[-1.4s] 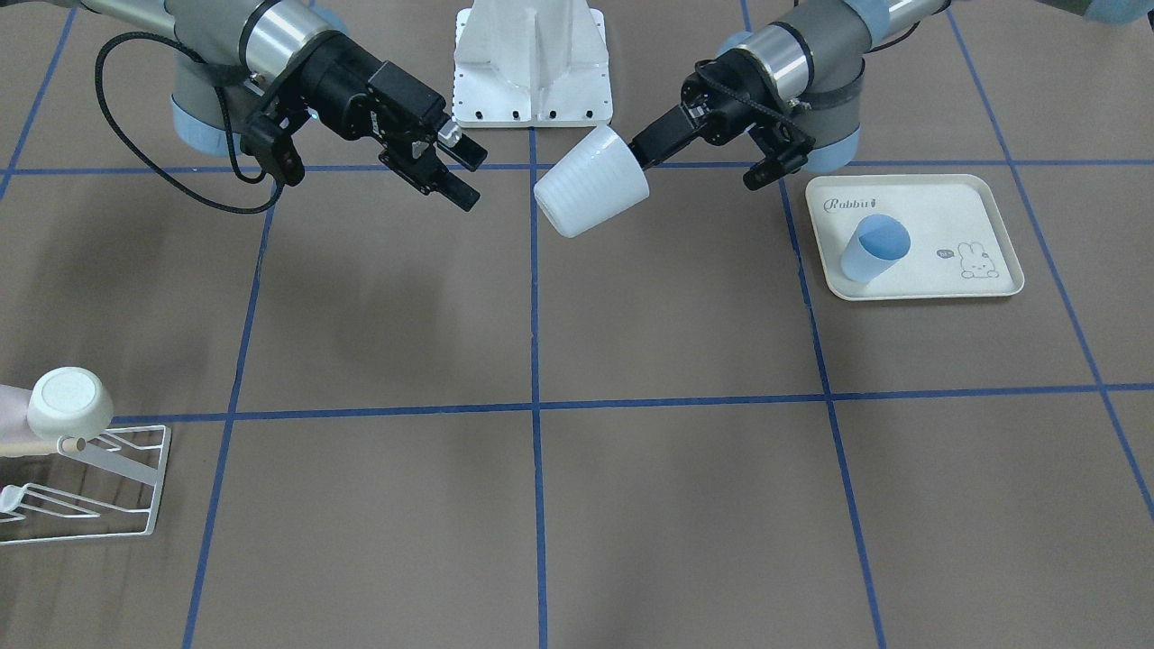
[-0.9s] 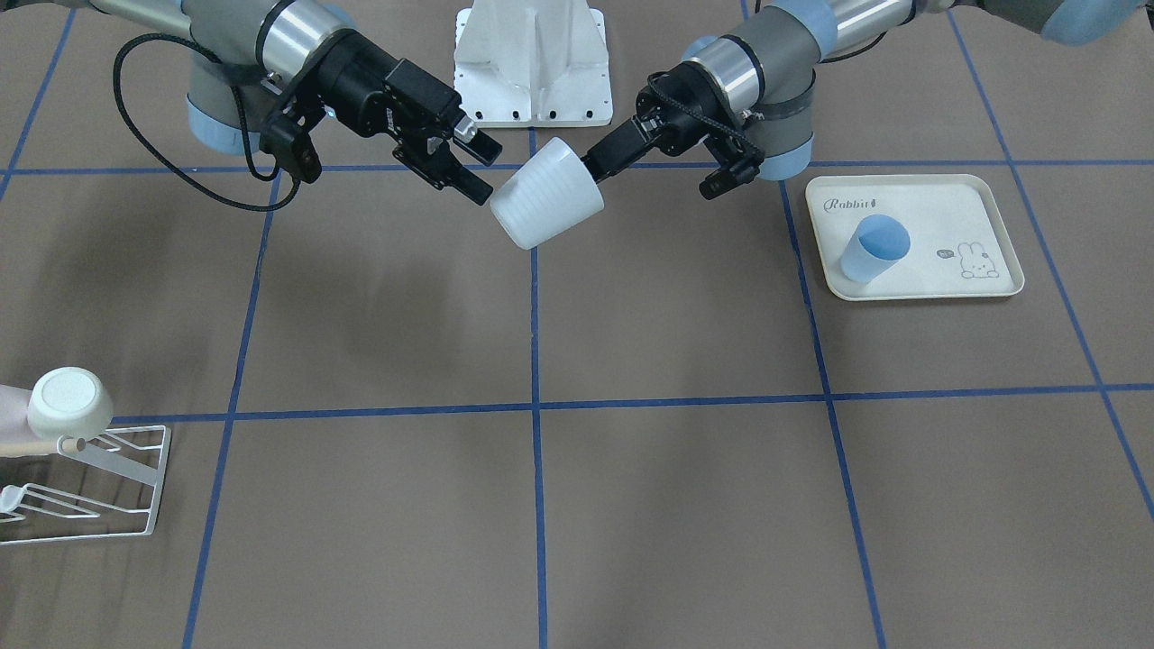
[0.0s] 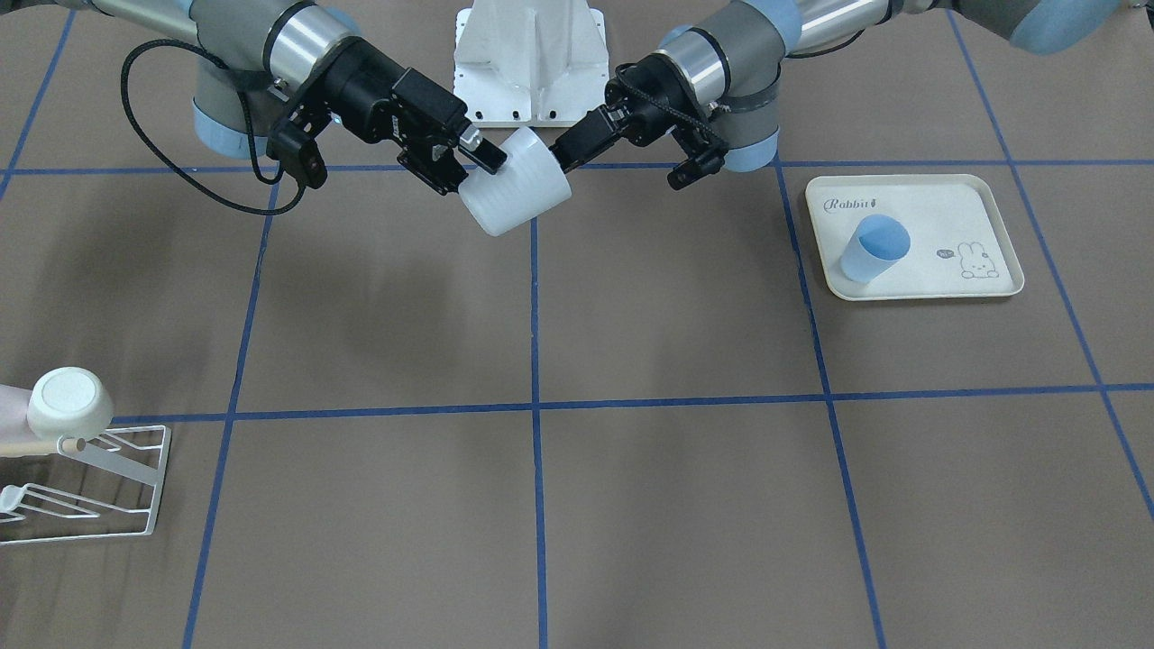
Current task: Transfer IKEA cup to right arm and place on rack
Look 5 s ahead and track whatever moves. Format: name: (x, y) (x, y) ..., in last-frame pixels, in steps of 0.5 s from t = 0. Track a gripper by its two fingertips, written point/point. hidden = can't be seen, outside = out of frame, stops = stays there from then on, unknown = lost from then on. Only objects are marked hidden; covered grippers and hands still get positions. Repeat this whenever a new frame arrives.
light grey cup: (514, 182) (507, 175) (500, 168) (480, 179) (455, 198) (430, 217) (320, 313) (194, 423) hidden hidden hidden
robot's left gripper: (521, 182)/(521, 182) (513, 175)/(513, 175) (509, 172)/(509, 171) (502, 167)/(503, 162) (513, 165)/(522, 139) (535, 184)/(535, 145) (625, 240)/(603, 197) (772, 245)/(725, 220) (929, 234)/(870, 225) (1004, 225)/(937, 223) (1012, 223)/(944, 222)
robot's right gripper: (502, 171)/(492, 206) (501, 175)/(491, 209) (501, 176)/(491, 210) (505, 186)/(498, 210) (485, 197)/(479, 222) (423, 253)/(414, 282) (317, 364)/(295, 387) (213, 448)/(168, 460) (51, 533)/outside outside outside

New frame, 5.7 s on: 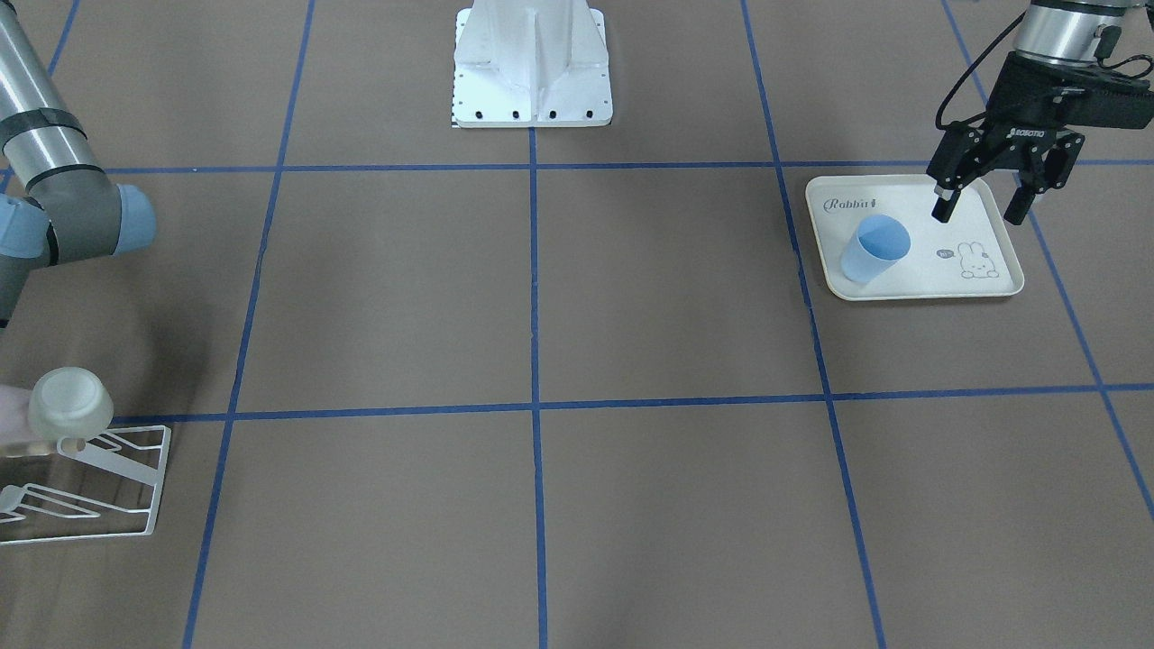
robot's right gripper: outside outside outside outside outside outside outside outside outside outside (201, 307)/(157, 343)

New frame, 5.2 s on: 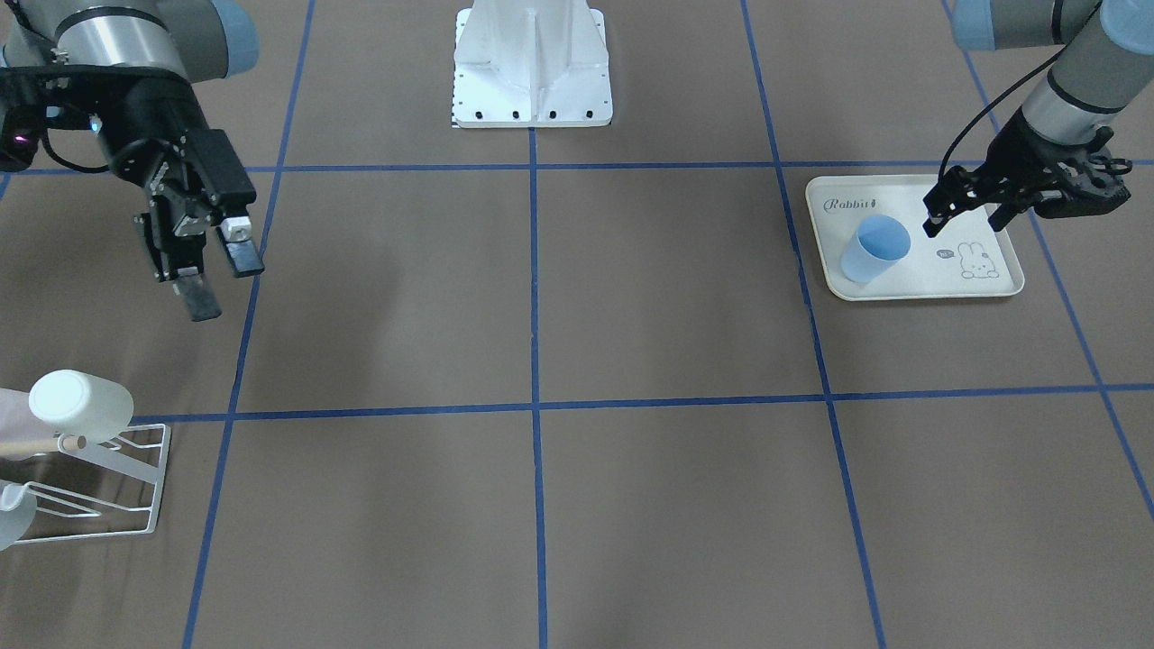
light blue cup: (875, 249) (875, 249) (876, 248) (880, 245) (884, 242) (888, 255) (891, 275) (879, 286) (756, 232) (669, 196) (639, 186)
robot's left gripper: (989, 227)/(929, 232) (943, 229)/(886, 234) (939, 231)/(883, 237) (925, 232)/(877, 238) (903, 230)/(887, 231) (975, 225)/(973, 225) (969, 244)/(968, 245) (863, 261)/(862, 261) (730, 207)/(730, 207) (672, 206)/(672, 206) (627, 181)/(628, 181)
robot's right gripper: (259, 274)/(219, 315) (333, 237)/(293, 283) (354, 228)/(315, 276) (372, 225)/(332, 272) (375, 226)/(335, 273) (392, 222)/(351, 268) (443, 189)/(409, 238) (471, 161)/(453, 209) (529, 173)/(508, 215) (552, 158)/(532, 202) (557, 155)/(537, 198)

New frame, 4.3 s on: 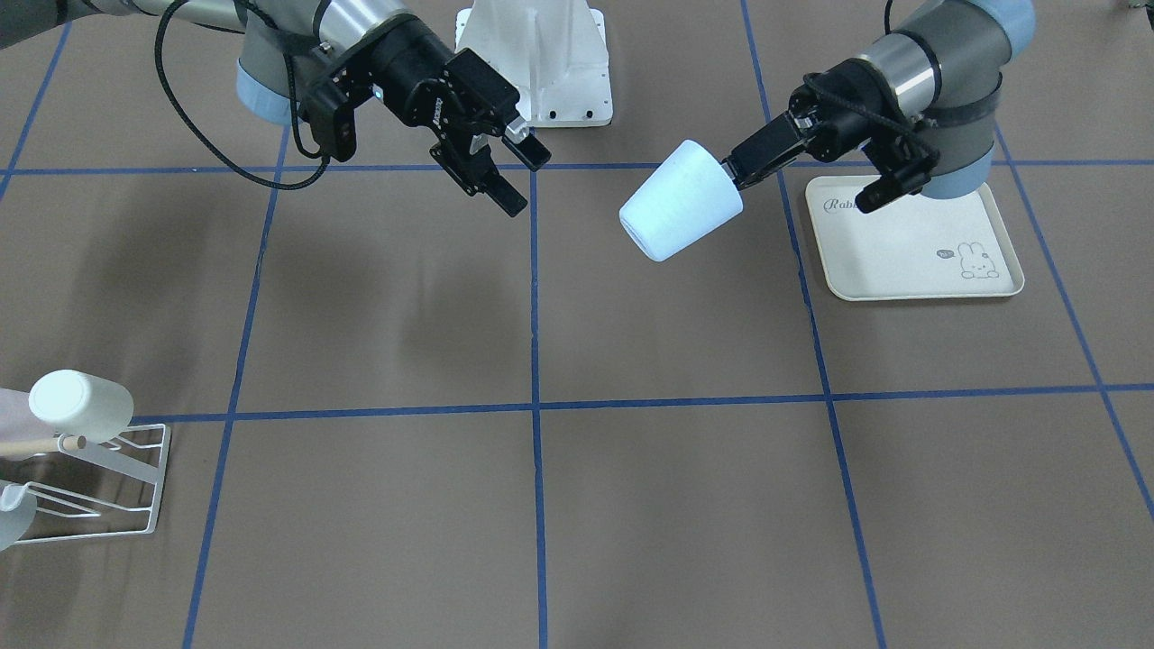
light blue cup: (682, 200) (651, 190) (621, 180) (593, 171) (579, 169) (565, 168) (544, 180) (521, 195) (461, 237) (294, 360) (177, 449)
robot's left gripper: (687, 199)/(687, 199) (646, 195)/(647, 194) (610, 174)/(611, 174) (600, 179)/(600, 179) (588, 176)/(588, 175) (567, 170)/(567, 170) (560, 175)/(561, 174) (569, 192)/(582, 179) (600, 211)/(628, 183) (670, 274)/(667, 233) (810, 289)/(766, 259)
robot's right gripper: (545, 166)/(524, 209) (556, 153)/(536, 197) (557, 159)/(537, 201) (558, 162)/(537, 203) (559, 172)/(537, 211) (560, 172)/(538, 210) (561, 174)/(540, 209) (553, 187)/(539, 214) (477, 240)/(463, 270) (317, 371)/(281, 390) (193, 466)/(127, 463)

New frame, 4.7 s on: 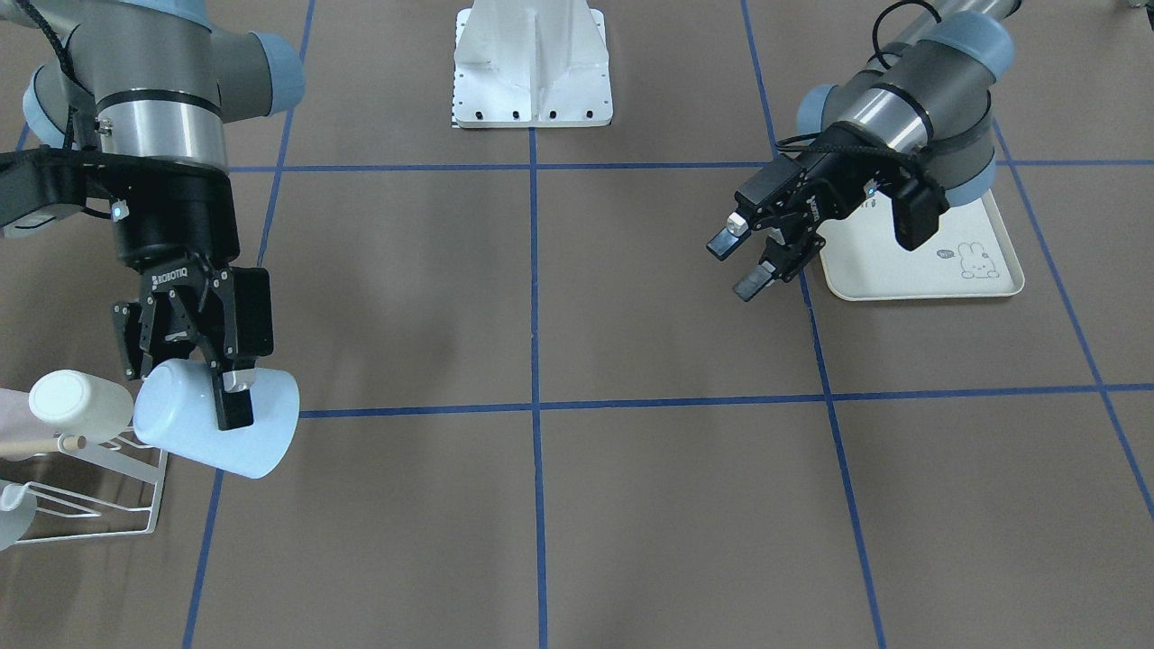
light blue cup: (216, 416) (143, 477) (71, 538) (8, 590) (11, 576) (12, 539) (13, 509) (16, 499) (35, 498) (54, 499) (54, 497)
robot's left gripper: (730, 293)/(708, 254) (904, 280)/(844, 261) (1054, 253)/(981, 241) (1133, 228)/(1054, 217) stops
robot's right gripper: (248, 422)/(195, 431) (166, 502)/(94, 493) (22, 588)/outside outside outside outside (7, 530)/outside (9, 513)/outside (33, 505)/outside (57, 499)/outside (25, 506)/outside

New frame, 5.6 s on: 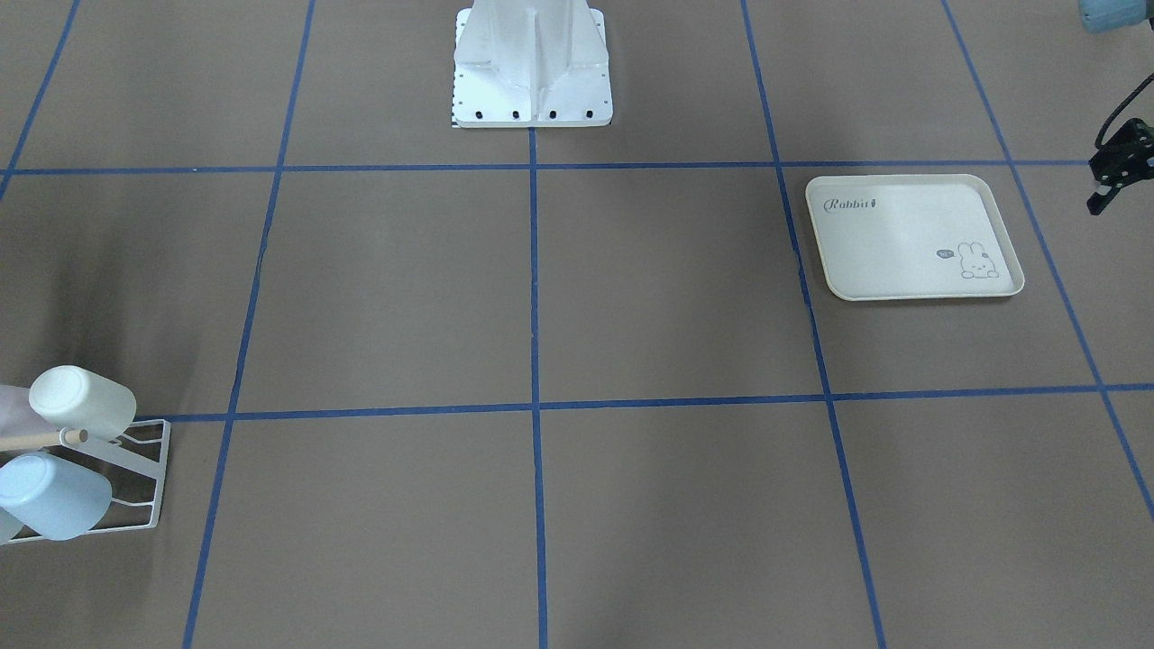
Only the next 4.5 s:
robot's left gripper: outside/(1091, 210) outside/(1152, 201) outside outside outside outside stops

